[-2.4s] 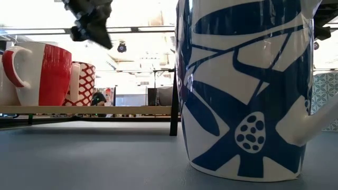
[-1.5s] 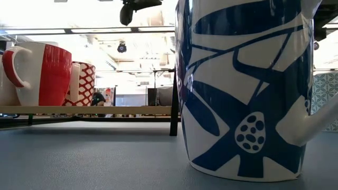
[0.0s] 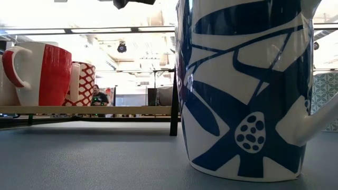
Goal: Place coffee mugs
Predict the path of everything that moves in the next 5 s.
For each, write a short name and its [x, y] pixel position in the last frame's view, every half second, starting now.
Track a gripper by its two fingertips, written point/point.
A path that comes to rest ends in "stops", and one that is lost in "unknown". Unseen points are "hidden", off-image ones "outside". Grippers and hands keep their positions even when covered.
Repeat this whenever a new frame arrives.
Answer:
yellow and white mug: hidden hidden hidden hidden hidden hidden hidden [281, 46] [274, 73] [268, 94] [266, 97]
robot's left gripper: [154, 1]/outside [152, 5]/[152, 4] [150, 8]/[151, 6] [150, 8]/[151, 6] [148, 10]/[149, 8] [140, 15]/[142, 13] [129, 1]/outside outside outside stops
robot's right gripper: [219, 82]/[224, 85] [226, 90]/[232, 91] [231, 109]/[233, 109] [232, 89]/[232, 89] [216, 40]/[216, 40] outside outside [248, 21]/[248, 22] [251, 59]/[251, 59] [248, 70]/[248, 70] [247, 72]/[251, 78]

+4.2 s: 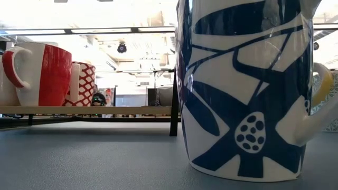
yellow and white mug: [270, 91] [267, 95] [265, 97] stops
robot's left gripper: outside outside outside outside outside outside [155, 1]/outside [156, 2]/outside outside outside outside
robot's right gripper: [249, 70]/[249, 70] [249, 78]/[249, 79] [241, 48]/[245, 57] [242, 8]/[241, 15] [256, 13]/[254, 19] [262, 28]/[261, 33] [262, 52]/[262, 56] [259, 64]/[259, 68] [258, 68]/[259, 71] stops

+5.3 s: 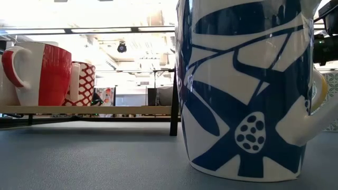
blue and white floral mug: [250, 84] [250, 84] [250, 84] [252, 84] [255, 84] [261, 83] [254, 82] [226, 68] [177, 44] [137, 45] [128, 61]
wooden rack with black metal frame: [82, 100] [95, 100] [98, 100] [98, 100] [98, 100] [99, 100] [102, 100] stops
red and white two-tone mug: [40, 74] [55, 73] [58, 73] [58, 73] [58, 73] [59, 73] [64, 73] stops
red lattice-patterned mug: [77, 85] [87, 84] [89, 84] [89, 84] [89, 84] [90, 84] [93, 84] stops
plain white mug: [3, 80] [12, 79] [14, 79] [14, 79] [14, 79] [15, 79] [18, 78] stops
robot's left gripper: outside outside outside outside outside outside [241, 32]/[258, 12] [256, 1]/outside outside [141, 16]/[141, 16] [125, 42]/[125, 42]

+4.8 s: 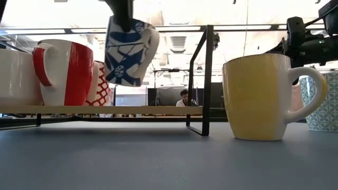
blue and white floral mug: [130, 52] [126, 75] [127, 81] [127, 85] stops
robot's left gripper: [129, 31]/[129, 31] [126, 56]/[126, 56] [128, 64]/[127, 64] [127, 71]/[126, 71] [126, 70]/[125, 70] [125, 58]/[124, 57] [133, 33]/[132, 31] outside outside outside outside

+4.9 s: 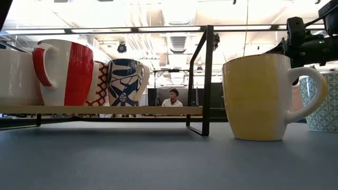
blue and white floral mug: [126, 84] [127, 84] [129, 84] [130, 84] stops
yellow and white mug: [264, 97] [264, 97] [264, 97] [264, 97] [264, 97] [263, 96] [262, 96] [254, 95] [241, 79] [192, 61] [147, 53]
wooden rack with black metal frame: [103, 100] [103, 100] [106, 100] [107, 100] [108, 100] [110, 100] stops
red and white two-tone mug: [64, 73] [64, 73] [67, 73] [69, 73] [70, 73] [72, 73] stops
robot's left gripper: outside outside [264, 31]/[278, 20] [258, 38]/[270, 29] [252, 30]/[264, 24] [251, 54]/[262, 55] [243, 64]/[248, 65] [249, 64]/[251, 64] [250, 52]/[250, 52] [187, 16]/[187, 16] [137, 21]/[137, 21]

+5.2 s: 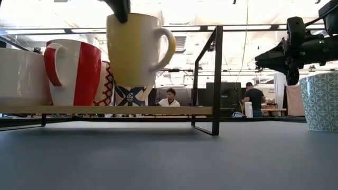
yellow and white mug: [136, 51] [125, 69] [127, 73] [123, 73] stops
robot's left gripper: [126, 22]/[126, 22] [113, 41]/[113, 41] [113, 47]/[113, 46] [106, 48]/[106, 48] [106, 47]/[105, 47] [107, 49]/[105, 48] [116, 36]/[111, 34] [109, 21]/[103, 17] outside outside [100, 1]/outside

